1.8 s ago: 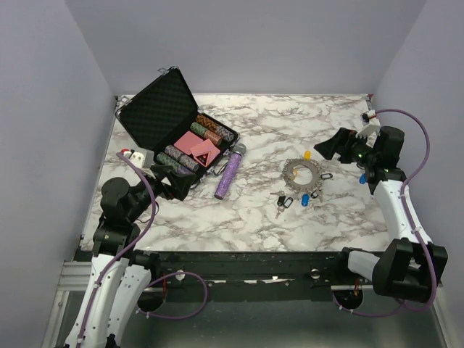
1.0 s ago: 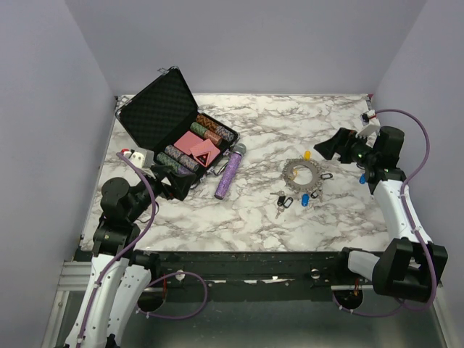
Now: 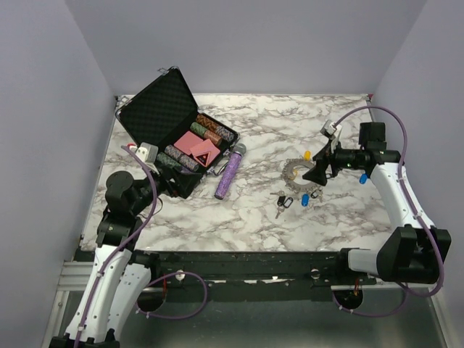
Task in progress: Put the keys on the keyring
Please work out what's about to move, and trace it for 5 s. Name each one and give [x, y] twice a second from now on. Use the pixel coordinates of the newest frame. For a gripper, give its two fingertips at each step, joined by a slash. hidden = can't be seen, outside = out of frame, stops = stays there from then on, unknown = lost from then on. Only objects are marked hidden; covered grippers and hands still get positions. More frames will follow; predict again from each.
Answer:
robot's right gripper: [303, 175]/[313, 159] [310, 180]/[322, 165] [317, 181]/[333, 170] [304, 195]/[315, 184] [292, 207]/[293, 187] [289, 216]/[287, 195] [290, 216]/[286, 194] [290, 215]/[285, 200] [287, 211]/[284, 203] [285, 209]/[283, 204] [284, 208]/[284, 206]

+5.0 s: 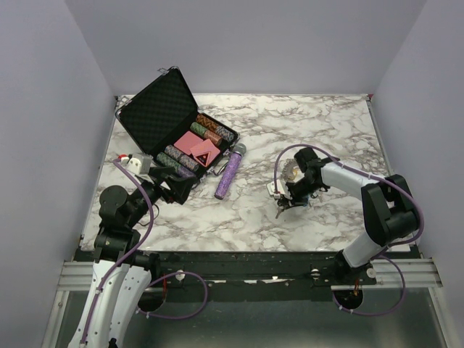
silver key with black tag: [285, 206] [286, 208] [288, 212] [287, 217] [281, 222] stops
robot's left gripper: [175, 167]/[195, 175] [175, 167]/[195, 175] [176, 167]/[196, 176] [188, 171]/[205, 183] [224, 200]/[233, 219] [231, 207]/[244, 225] [228, 207]/[240, 224] [224, 199]/[236, 217] stops
robot's right gripper: [284, 208]/[284, 206] [284, 209]/[284, 209] [288, 215]/[288, 215] [284, 213]/[284, 213] [280, 219]/[280, 219] stops

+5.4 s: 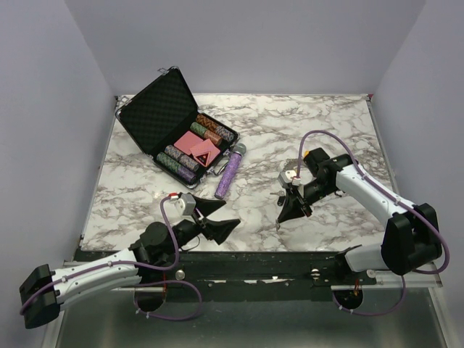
robot's left gripper: [227, 202]/[240, 220] [229, 203]/[242, 221] [246, 208]/[254, 222] [267, 217]/[269, 225] [274, 219]/[275, 226] [275, 220]/[276, 225] [276, 222]/[277, 225] [276, 223]/[276, 223] [272, 222]/[272, 222] stops

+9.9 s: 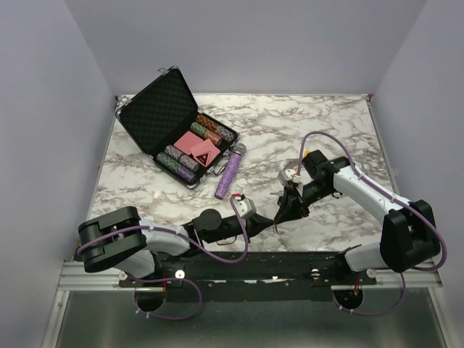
silver key with black tag: [276, 225] [275, 224] [292, 207] [337, 197] [354, 197] [350, 187] [347, 183] stops
robot's left gripper: [274, 221]/[274, 221] [271, 217]/[275, 224] [234, 191]/[250, 212] [204, 193]/[222, 216] [202, 196]/[219, 219] [201, 196]/[219, 219] [202, 196]/[219, 219] [202, 196]/[219, 219] [202, 196]/[219, 219] [200, 195]/[217, 217] [199, 191]/[216, 212]
robot's right gripper: [275, 222]/[274, 220] [274, 219]/[274, 219] [294, 202]/[294, 202] [351, 191]/[351, 191] [360, 189]/[360, 189] [350, 180]/[350, 180] [346, 178]/[346, 178] [344, 178]/[347, 177] [346, 171]/[350, 169] [330, 170]/[333, 166] [318, 182]/[321, 172]

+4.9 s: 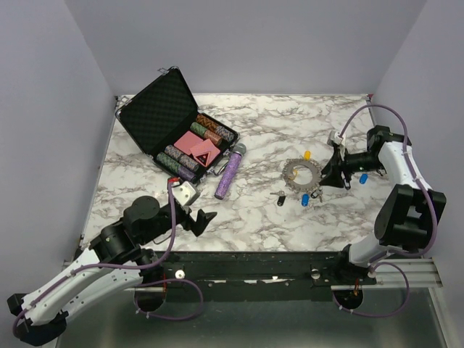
large metal keyring with tagged keys: [302, 175] [302, 175] [302, 175] [302, 175] [302, 175] [302, 175] [299, 174] [293, 176] [287, 187] [277, 194] [267, 207]
robot's left gripper: [199, 192]/[217, 213] [200, 192]/[218, 213] [201, 192]/[218, 213] [201, 192]/[218, 213] [201, 192]/[218, 213] [201, 192]/[218, 213] [201, 192]/[218, 213] [201, 192]/[218, 213] [210, 198]/[223, 222] [227, 195]/[236, 217] [239, 196]/[245, 213]
robot's right gripper: [319, 183]/[321, 173] [318, 169]/[325, 163] [318, 164]/[324, 162] [317, 160]/[323, 157] [317, 162]/[320, 160] [316, 164]/[317, 163] [315, 165]/[315, 165] [306, 161]/[306, 161] [284, 175]/[284, 175] [274, 183]/[274, 183] [268, 195]/[268, 195]

